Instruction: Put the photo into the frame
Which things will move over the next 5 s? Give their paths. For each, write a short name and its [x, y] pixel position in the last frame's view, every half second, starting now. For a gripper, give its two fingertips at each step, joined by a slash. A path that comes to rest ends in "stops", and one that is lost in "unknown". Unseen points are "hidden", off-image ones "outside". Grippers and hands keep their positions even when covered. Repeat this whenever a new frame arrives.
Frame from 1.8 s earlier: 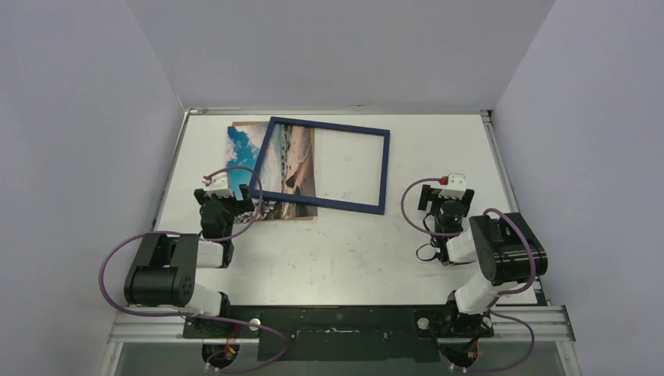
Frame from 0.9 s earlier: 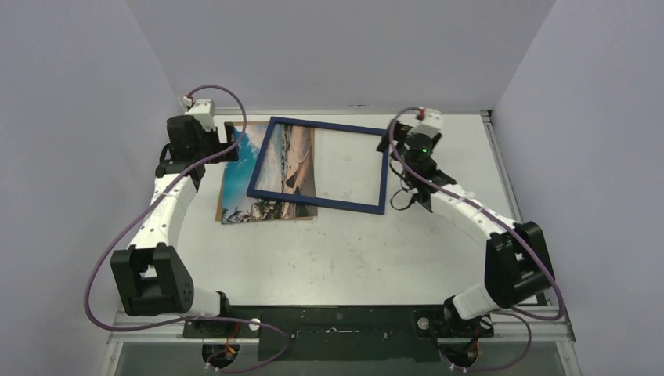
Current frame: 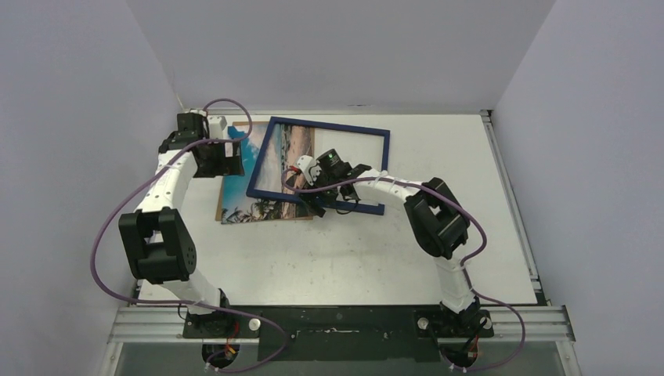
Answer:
blue and wood picture frame: [323, 164] [323, 164] [334, 165] [339, 142] [340, 132] [318, 153] [301, 166] [296, 171] [294, 178] [293, 186] [294, 191]
robot's left gripper: [215, 175]/[244, 173] [214, 178]/[242, 177] [208, 177]/[238, 177] [209, 149]/[238, 165] [224, 133]/[243, 163] [253, 139]/[264, 164] [268, 142]/[272, 157] [271, 145]/[272, 149] [270, 140]/[271, 145] [270, 146]/[271, 152] [271, 154]/[272, 159]
robot's right gripper: [312, 210]/[325, 188] [314, 213]/[323, 194] [316, 205]/[319, 199] [306, 169]/[310, 163] [309, 147]/[314, 145] [299, 157]/[303, 157] [287, 159]/[290, 161] [287, 140]/[299, 137] [311, 162]/[333, 125] [312, 201]/[317, 167] [316, 186]/[321, 159]

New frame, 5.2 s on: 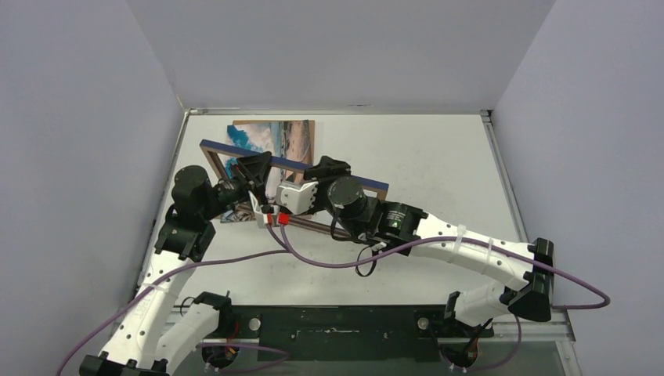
blue and wood picture frame: [295, 193] [298, 183] [343, 172] [377, 170] [380, 177] [383, 182] [383, 182] [382, 184] [380, 187] stops
robot's left gripper: [272, 155]/[273, 160] [259, 135]/[271, 164] [220, 121]/[247, 149] [207, 166]/[235, 181] [208, 190]/[235, 198] [201, 190]/[229, 196] [196, 191]/[224, 195] [195, 192]/[223, 196] [194, 189]/[222, 193] [197, 191]/[223, 193] [199, 194]/[225, 194]
robot's right gripper: [319, 173]/[322, 158] [321, 157]/[324, 148] [395, 147]/[403, 144] [423, 176]/[432, 176] [430, 188]/[439, 187] [423, 191]/[443, 188] [331, 188]/[350, 183] [329, 199]/[338, 197] [327, 214]/[338, 214] [303, 177]/[322, 176] [295, 178]/[315, 177]

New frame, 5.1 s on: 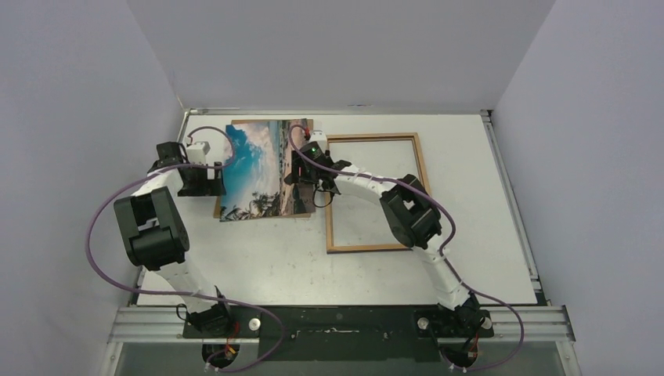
beach photo: [268, 169] [265, 169] [254, 172] [253, 173] [250, 174] [247, 175] stops
brown backing board: [267, 168] [264, 167] [259, 169] [259, 170] [256, 171] stops
robot's left gripper: [199, 193]/[225, 192] [197, 193]/[223, 191] [183, 202]/[203, 199] [187, 170]/[213, 167] [193, 171]/[218, 169] [194, 174]/[214, 176] [191, 177]/[212, 180] [193, 172]/[215, 176] [189, 165]/[212, 169] [177, 157]/[201, 160] [171, 156]/[195, 159]
robot's right gripper: [294, 176]/[313, 175] [290, 180]/[309, 179] [281, 200]/[298, 198] [294, 151]/[312, 153] [289, 165]/[307, 166] [278, 192]/[295, 191] [280, 167]/[297, 167] [298, 148]/[316, 148] [299, 165]/[318, 165] [287, 174]/[305, 178] [286, 173]/[303, 178]

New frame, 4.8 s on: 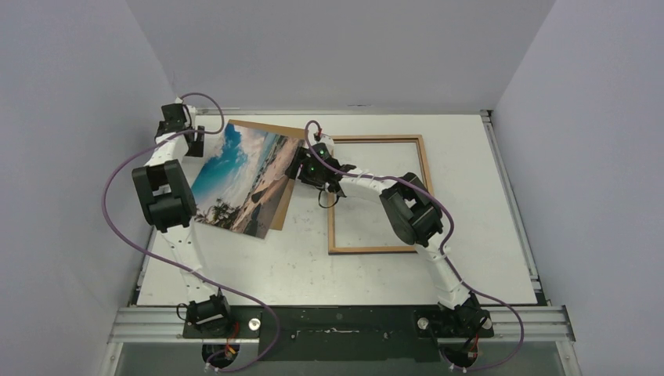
beach photo: [243, 178] [245, 179] [248, 180] [248, 181] [248, 182] [246, 181] [248, 184] [246, 180] [246, 180] [245, 181] [220, 189]
brown backing board: [252, 171] [253, 172] [253, 172] [253, 174] [252, 175] [251, 174] [255, 178] [259, 179] [261, 180] stops
robot's left gripper: [169, 152]/[193, 155] [175, 156]/[198, 158] [188, 157]/[211, 160] [190, 160]/[212, 164] [188, 160]/[210, 165] [188, 160]/[210, 165] [194, 161]/[214, 167] [196, 162]/[216, 168] [198, 165]/[218, 171] [199, 168]/[219, 173] [186, 146]/[207, 149]
robot's right gripper: [287, 173]/[303, 178] [286, 172]/[303, 178] [285, 169]/[301, 178] [285, 166]/[299, 176] [284, 166]/[296, 176] [280, 162]/[293, 171] [276, 165]/[291, 171] [277, 158]/[285, 162] [282, 157]/[285, 159] [284, 155]/[287, 157] [285, 147]/[288, 148]

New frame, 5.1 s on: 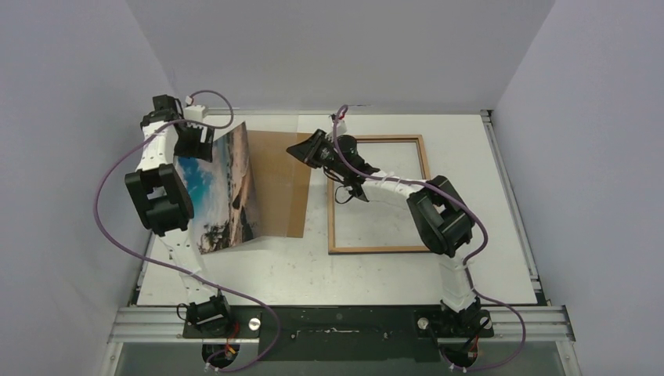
blue and wood picture frame: [382, 193] [382, 193] [382, 193] [382, 193] [382, 193] [382, 193] [379, 197] [376, 202] [373, 206] [369, 211] [365, 212]
beach photo: [215, 190] [194, 210] stops
clear plastic pane: [252, 176] [314, 150] [379, 186] [382, 192] [382, 193] [382, 193] [379, 197] [376, 202] [373, 206] [369, 211] [365, 211]
robot's left gripper: [191, 157]/[211, 160] [202, 180]/[221, 182] [229, 166]/[247, 172] [233, 163]/[251, 169] [298, 153]/[315, 164] [320, 169]/[337, 176] [326, 171]/[332, 174] [324, 177]/[329, 180] [313, 173]/[325, 182] [301, 167]/[313, 175] [302, 174]/[314, 181]
robot's right gripper: [289, 148]/[290, 149] [352, 106]/[353, 107] [418, 148]/[420, 149] [420, 167]/[422, 168] [425, 172]/[428, 173] [429, 175]/[432, 176] [423, 176]/[426, 177] [413, 181]/[416, 182] [414, 185]/[416, 186] [412, 186]/[415, 186] [409, 188]/[411, 189]

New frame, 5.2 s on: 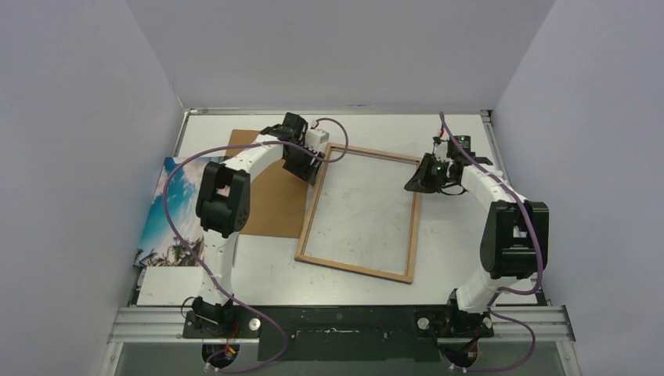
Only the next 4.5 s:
clear plastic pane: [364, 211] [359, 190] [349, 173] [336, 171] [337, 192] [349, 201] [359, 209] [361, 209] [361, 207] [357, 195]
robot's left gripper: [302, 176]/[314, 183] [292, 172]/[304, 175] [280, 165]/[292, 166] [266, 159]/[278, 158] [259, 160]/[273, 158] [258, 159]/[273, 158] [260, 160]/[275, 159] [261, 160]/[275, 159] [262, 160]/[276, 160] [268, 163]/[282, 163]
robot's right gripper: [405, 188]/[407, 189] [395, 155]/[396, 157] [389, 135]/[390, 137] [371, 130]/[372, 132] [373, 162]/[374, 163] [389, 186]/[391, 187] [399, 187]/[401, 188] [405, 188]/[407, 189] [406, 188]/[408, 189] [394, 167]/[396, 167]

